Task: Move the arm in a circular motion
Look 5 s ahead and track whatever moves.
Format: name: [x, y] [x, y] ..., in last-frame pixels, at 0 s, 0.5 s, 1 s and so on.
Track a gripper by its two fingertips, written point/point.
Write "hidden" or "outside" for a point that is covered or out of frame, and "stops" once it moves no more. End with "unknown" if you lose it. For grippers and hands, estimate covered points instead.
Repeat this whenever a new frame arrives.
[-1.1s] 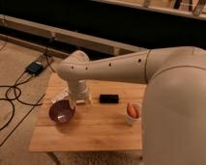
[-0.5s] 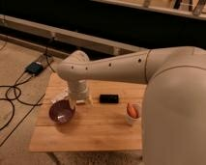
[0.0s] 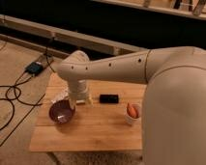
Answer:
robot's right gripper: [72, 109]/[92, 107] [72, 109]/[92, 107] [72, 109]/[92, 107] [72, 109]/[92, 107] [77, 110]/[97, 108] [91, 105]/[111, 104] [95, 92]/[113, 90] [86, 83]/[103, 80] [73, 88]/[90, 82] [66, 99]/[84, 93] [77, 108]/[95, 104]

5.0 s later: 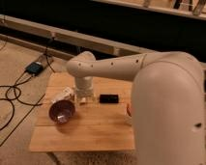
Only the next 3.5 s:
robot's right gripper: [77, 108]/[95, 104] [98, 104]/[116, 105] [103, 89]/[121, 90] [88, 83]/[105, 82] [72, 86]/[89, 82] [66, 100]/[83, 95] [72, 113]/[90, 108] [84, 112]/[102, 111]

